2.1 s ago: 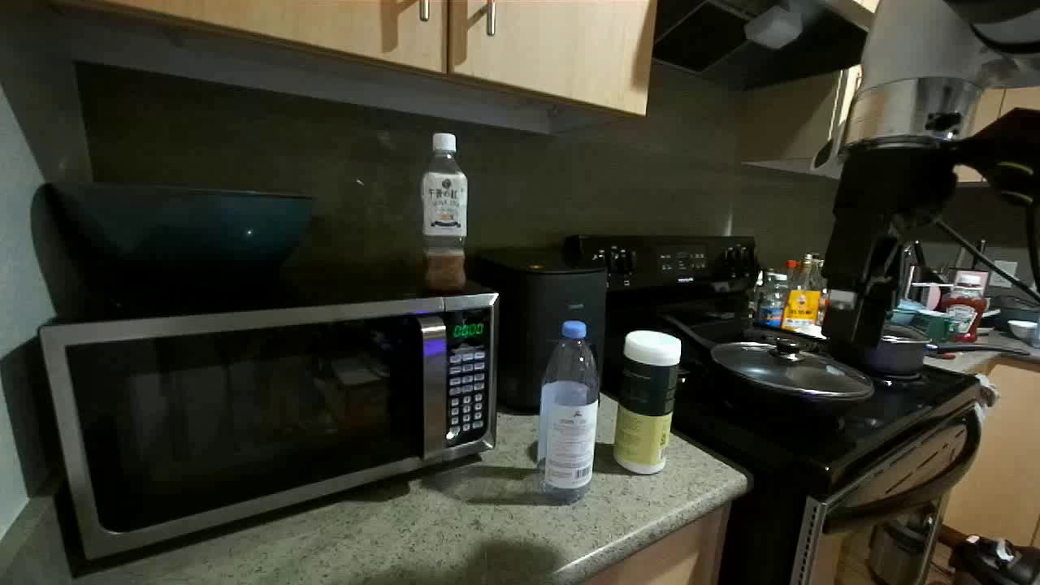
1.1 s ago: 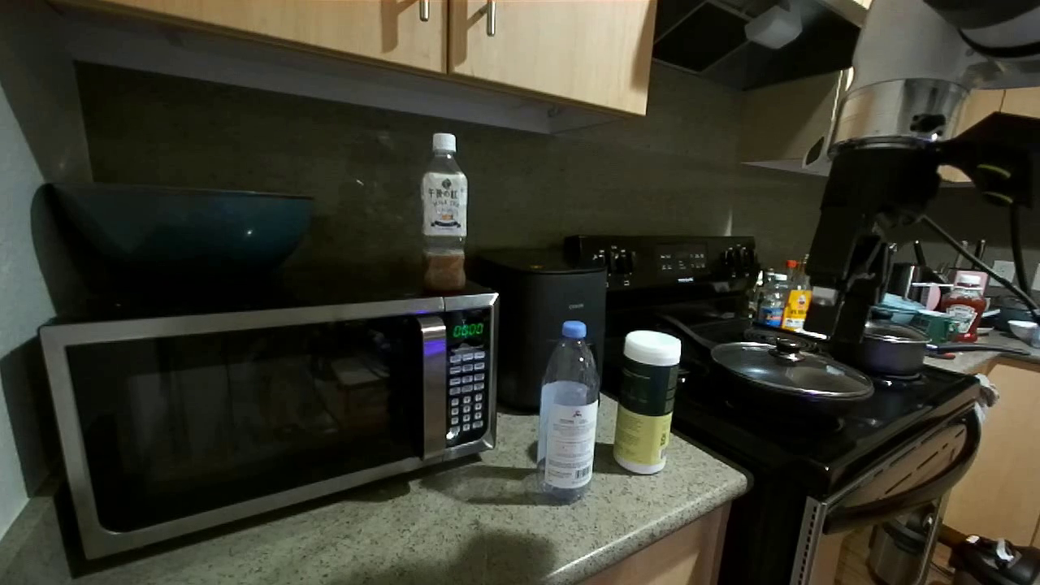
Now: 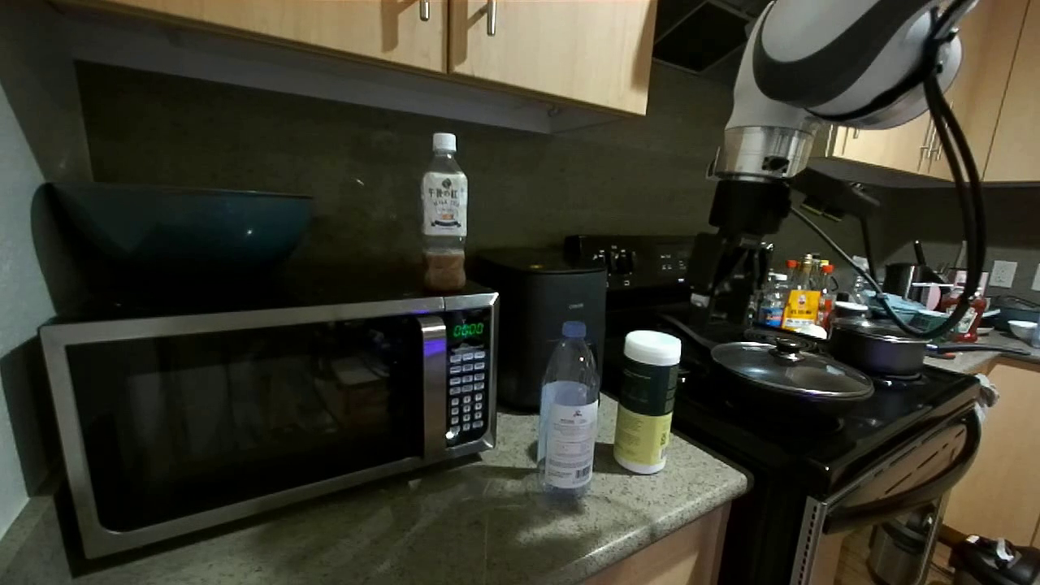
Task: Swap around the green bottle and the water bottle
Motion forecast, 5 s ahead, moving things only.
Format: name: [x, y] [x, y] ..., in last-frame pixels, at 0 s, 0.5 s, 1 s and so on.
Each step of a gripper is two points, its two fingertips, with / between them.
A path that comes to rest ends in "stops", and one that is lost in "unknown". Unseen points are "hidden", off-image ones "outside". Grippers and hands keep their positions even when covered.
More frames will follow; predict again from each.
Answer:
black robot gripper: [695, 330]/[744, 322] [653, 340]/[704, 333] [641, 342]/[692, 335] [646, 340]/[697, 334] [642, 341]/[693, 334] [633, 342]/[685, 336] [632, 348]/[684, 341] [636, 359]/[686, 350] [631, 362]/[682, 353] [625, 354]/[678, 346] [626, 355]/[678, 347]

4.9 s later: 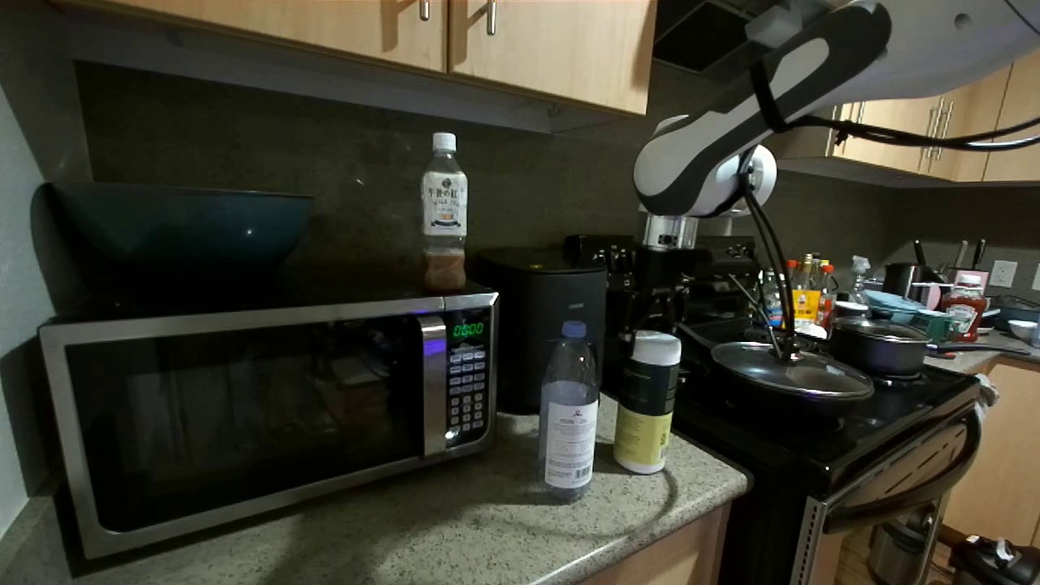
green and yellow canister with white lid: [647, 401] [650, 401] [654, 402] [656, 379] [675, 331] [680, 318] [647, 277] [598, 216] [549, 179] [545, 186] [476, 200]
milk tea bottle with white cap: [444, 215] [444, 215] [444, 215] [444, 215] [444, 215] [444, 215] [444, 215] [444, 215] [444, 215] [444, 215] [422, 213]
black robot gripper: [624, 354]/[678, 346] [630, 358]/[678, 350] [634, 359]/[678, 351] [635, 333]/[680, 328] [655, 280]/[703, 278] [661, 267]/[710, 266] [628, 228]/[676, 225] [581, 168]/[627, 164] [535, 132]/[580, 125] [529, 141]/[576, 134] [461, 144]/[514, 141]

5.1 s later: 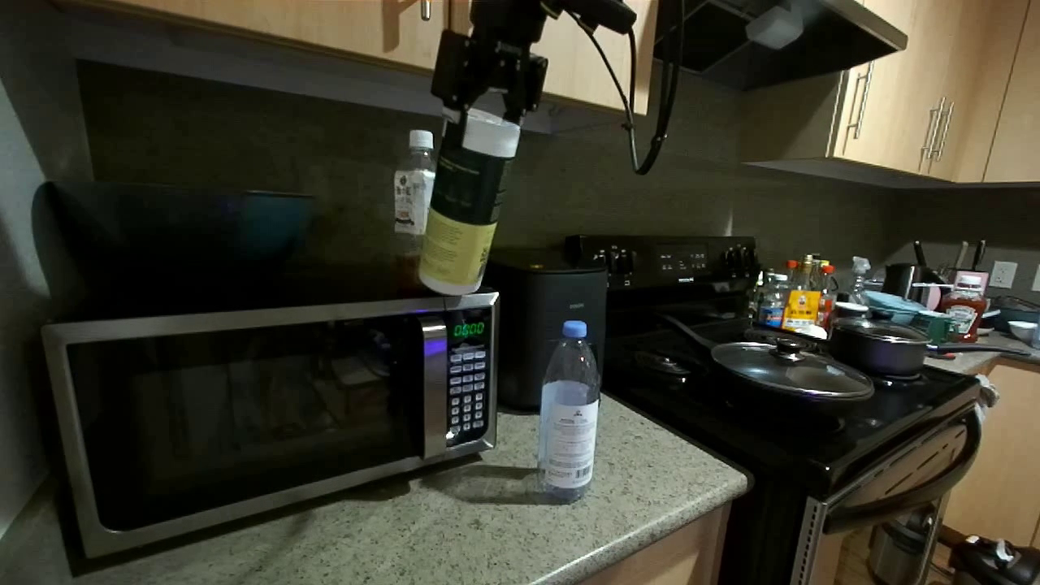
green and yellow canister with white lid: [466, 201] [457, 218] [452, 249] [469, 297] [484, 325] [481, 357] [466, 395] [469, 417] [478, 434] [478, 435] [471, 440]
black robot gripper: [452, 145]/[505, 141] [443, 161]/[498, 158] [432, 188]/[492, 184] [443, 233]/[511, 222] [456, 260]/[524, 247] [452, 294]/[521, 280] [436, 334]/[507, 318] [439, 359]/[506, 343] [448, 380]/[509, 362] [447, 386]/[506, 368] [441, 394]/[499, 375]

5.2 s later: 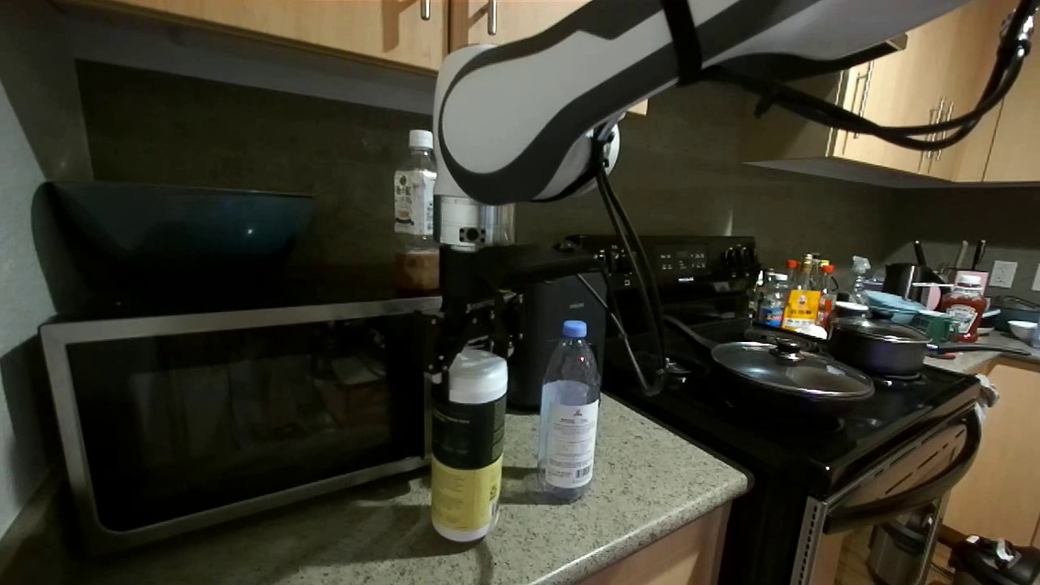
black robot gripper: [439, 398]/[496, 379] [433, 404]/[502, 383] [429, 388]/[499, 369] [441, 337]/[509, 322] [497, 332]/[569, 308] [554, 332]/[629, 298] [570, 340]/[642, 305] [589, 349]/[661, 321] [590, 356]/[662, 331] [581, 361]/[652, 337] [570, 363]/[641, 341]

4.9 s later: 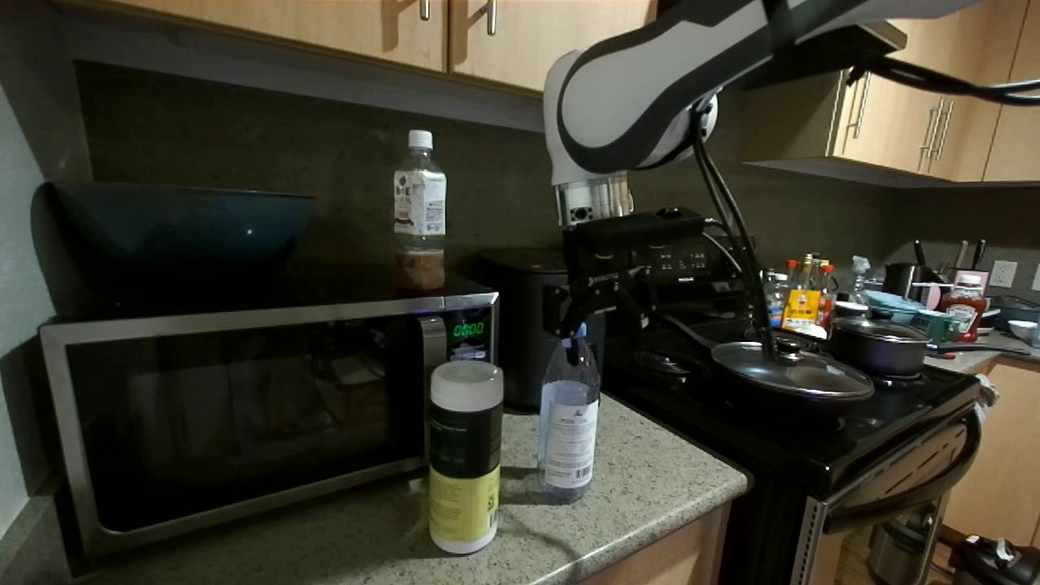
clear water bottle with blue cap: [569, 414] [569, 414] [569, 414] [569, 414] [571, 414] [582, 413] [601, 414] [617, 412] [629, 407] [640, 401] [650, 395]
black robot gripper: [574, 364]/[644, 341] [562, 361]/[633, 340] [557, 366]/[622, 343] [554, 370]/[618, 348] [553, 364]/[600, 348] [568, 359]/[599, 347] [585, 357]/[615, 346] [605, 356]/[632, 346] [618, 353]/[644, 344] [630, 348]/[656, 341] [641, 344]/[667, 337]

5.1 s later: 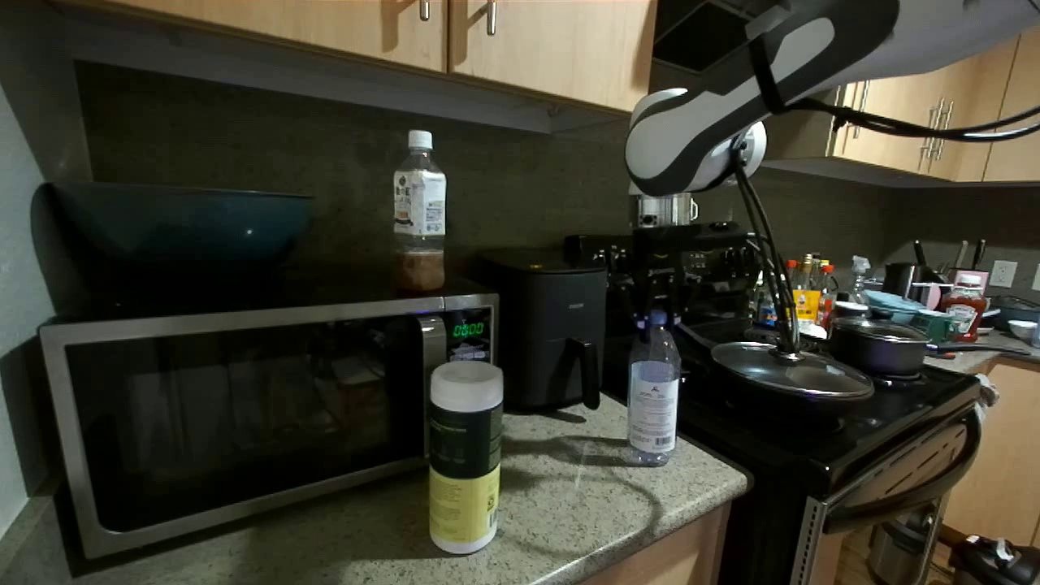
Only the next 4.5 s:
black robot gripper: [644, 343]/[670, 336] [628, 341]/[665, 334] [611, 345]/[674, 339] [609, 325]/[678, 320] [596, 295]/[675, 286] [576, 266]/[667, 252] [567, 270]/[658, 254] [506, 312]/[603, 286] [467, 340]/[565, 308] [450, 366]/[542, 331]

